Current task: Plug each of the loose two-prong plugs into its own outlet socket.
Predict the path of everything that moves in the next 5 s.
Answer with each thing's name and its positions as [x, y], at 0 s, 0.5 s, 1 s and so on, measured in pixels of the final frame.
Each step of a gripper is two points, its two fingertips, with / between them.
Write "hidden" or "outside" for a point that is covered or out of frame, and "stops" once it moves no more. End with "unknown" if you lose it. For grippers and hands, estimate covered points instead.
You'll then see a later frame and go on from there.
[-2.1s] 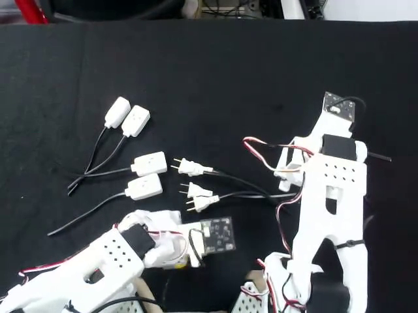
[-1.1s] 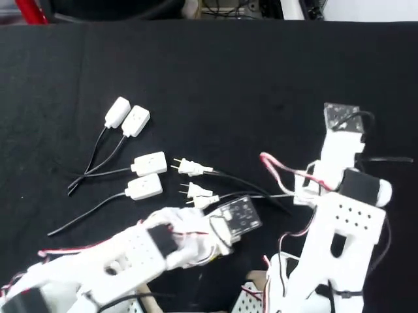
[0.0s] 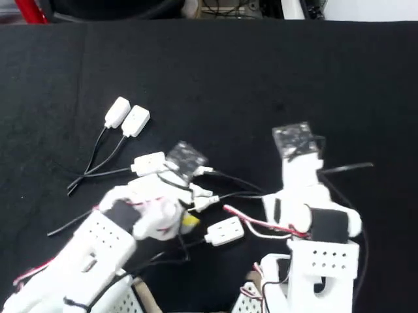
white outlet socket with black cord: [225, 231] [225, 231] [224, 232] [223, 234] [223, 234] hidden hidden hidden [226, 207] stops
left gripper: [198, 221]/[183, 203] [159, 205]/[140, 190] [159, 205]/[141, 190] [170, 215]/[153, 199] [210, 247]/[197, 227] [223, 255]/[216, 236] [225, 238]/[218, 225] [227, 222]/[218, 206] [222, 209]/[207, 189] [197, 192]/[176, 176] [172, 196]/[151, 183]
right gripper: [293, 194]/[303, 193] [240, 201]/[250, 196] [250, 201]/[259, 197] [261, 199]/[271, 196] [306, 184]/[316, 185] [319, 181]/[330, 184] [320, 181]/[330, 184] [320, 181]/[330, 184] [318, 181]/[328, 183] [310, 182]/[321, 184] [295, 188]/[306, 188]

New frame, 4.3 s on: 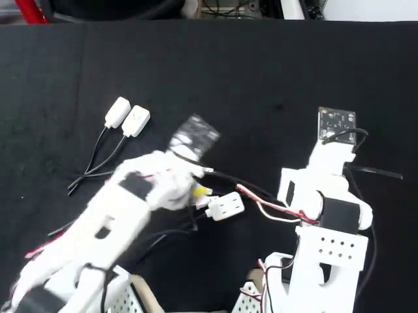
white outlet socket with black cord: [226, 207] [226, 207] [226, 207] [226, 207] [225, 207] [225, 207] [247, 207] [313, 209] [334, 210] [335, 218] [382, 206]
white two-prong plug with black cord: [204, 201] [204, 201] [204, 201] [204, 201] [204, 201] [204, 201] [206, 200] [212, 202] stops
left gripper: [208, 191]/[186, 173] [182, 195]/[161, 180] [156, 198]/[136, 187] [135, 201]/[116, 193] [130, 201]/[113, 195] [125, 202]/[111, 196] stops
right gripper: [316, 180]/[327, 182] [301, 186]/[312, 186] [286, 191]/[297, 191] [271, 196]/[282, 195] [256, 199]/[267, 196] [241, 202]/[251, 198] [255, 203]/[265, 199] [313, 208]/[324, 208] [335, 210]/[345, 212] [342, 216]/[352, 221] [389, 207]/[397, 213]

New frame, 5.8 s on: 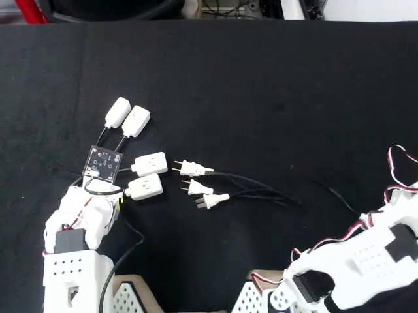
white outlet socket with black cord: [380, 220] [380, 220] hidden [380, 220] hidden hidden hidden [403, 186] stops
white outlet socket with black cord: [118, 112] [118, 112] [118, 112] [118, 112] [118, 112] [118, 112] [118, 112] [118, 112] [115, 112] [111, 114] [110, 127]
left gripper: [121, 202]/[110, 197] [121, 202]/[110, 197] [121, 202]/[110, 197] [118, 199]/[106, 194] [103, 184]/[85, 181] [87, 169]/[64, 168] [101, 145]/[77, 143] [121, 120]/[100, 116] [121, 109]/[102, 105] [119, 112]/[103, 107] [121, 125]/[104, 119]
right gripper: outside outside [399, 217]/[410, 227] [397, 215]/[410, 226] [396, 189]/[409, 199] [395, 163]/[409, 172] [340, 140]/[353, 144] [284, 130]/[297, 130] [283, 134]/[297, 134] stops

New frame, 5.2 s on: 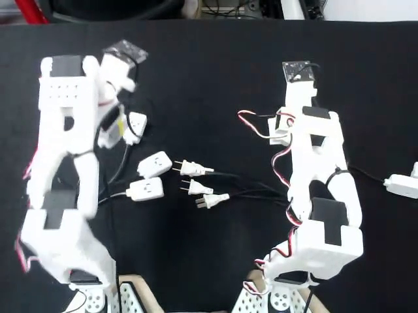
white outlet socket with black cord: [110, 132] hidden hidden hidden hidden [158, 214] stops
left gripper: [122, 130]/[104, 124] [93, 189]/[79, 180] [102, 220]/[89, 209] [135, 234]/[123, 221] [169, 248]/[157, 233] [163, 225]/[150, 212] [152, 217]/[139, 205] [141, 220]/[128, 209] [137, 224]/[124, 214] stops
right gripper: [287, 134]/[300, 134] [287, 134]/[300, 134] [288, 134]/[302, 134] [290, 134]/[303, 134] [292, 134]/[305, 134] [292, 134]/[305, 134] [273, 143]/[286, 142] [236, 158]/[249, 157] [210, 171]/[223, 173] [206, 161]/[219, 168] [203, 159]/[217, 168]

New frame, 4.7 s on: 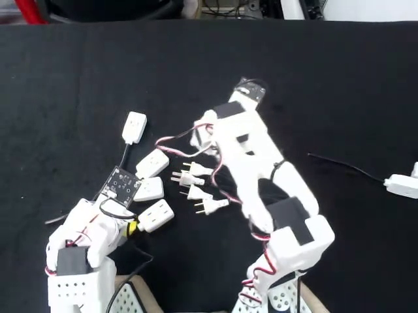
white two-prong plug with black cord: [199, 170] [199, 171] hidden hidden hidden hidden hidden [171, 149] [157, 176] [171, 179] hidden
left gripper: [137, 225]/[124, 215] [137, 224]/[124, 213] [137, 224]/[124, 213] [137, 224]/[124, 213] [137, 224]/[124, 213] [137, 221]/[123, 210] [143, 204]/[121, 194] [152, 185]/[119, 173] [149, 178]/[113, 168] [137, 178]/[101, 172] [117, 186]/[85, 181]
right gripper: [208, 151]/[222, 160] [200, 164]/[213, 173] [199, 171]/[210, 177] [200, 171]/[211, 178] [205, 166]/[215, 173] [207, 156]/[218, 160] [193, 145]/[205, 145] [164, 154]/[176, 149] [151, 182]/[162, 173] [165, 183]/[177, 176] [173, 191]/[184, 185]

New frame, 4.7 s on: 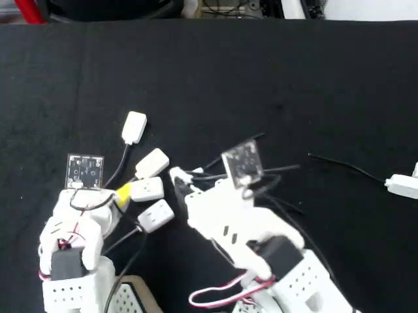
white outlet socket with black cord: [403, 186] [403, 186] [403, 186] [403, 186] [403, 186] [403, 186] [403, 186] [403, 186] [403, 186] [402, 180] [401, 173]
white outlet socket with black cord: [156, 216] [156, 217] [155, 217] [155, 218] [156, 219] [160, 220] [177, 222] [244, 210] hidden hidden hidden
left gripper: [130, 184]/[98, 177] [108, 188]/[77, 183] [99, 189]/[69, 186] stops
right gripper: [175, 179]/[188, 173] [171, 199]/[182, 193] [167, 206]/[177, 201] [167, 208]/[176, 202] [168, 210]/[177, 204] [168, 212]/[178, 206] [184, 215]/[194, 209] [256, 203]/[266, 202] [384, 218]/[392, 226] outside outside

